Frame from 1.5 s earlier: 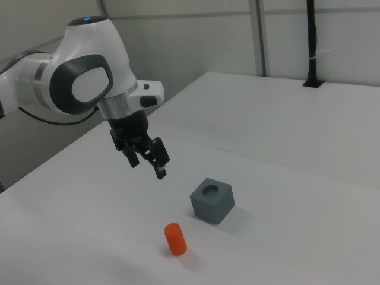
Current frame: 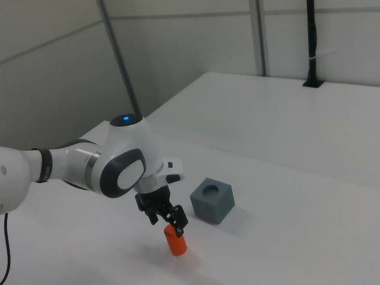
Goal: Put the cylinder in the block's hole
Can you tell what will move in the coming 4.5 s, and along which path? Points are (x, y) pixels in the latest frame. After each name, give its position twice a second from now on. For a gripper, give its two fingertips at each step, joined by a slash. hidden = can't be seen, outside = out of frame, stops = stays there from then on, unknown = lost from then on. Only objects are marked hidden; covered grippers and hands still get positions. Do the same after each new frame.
orange cylinder: (175, 239) (173, 238) (175, 217) (182, 195) (197, 186) (204, 182) (207, 180) (208, 180) (207, 182) (206, 184)
gripper: (180, 235)/(156, 224) (181, 236)/(164, 228) (179, 233)/(166, 227) (189, 185)/(176, 179) (205, 178)/(193, 173) (211, 178)/(199, 172) (215, 177)/(204, 171) (213, 180)/(201, 174) (214, 180)/(198, 172) (205, 170)/(184, 160)

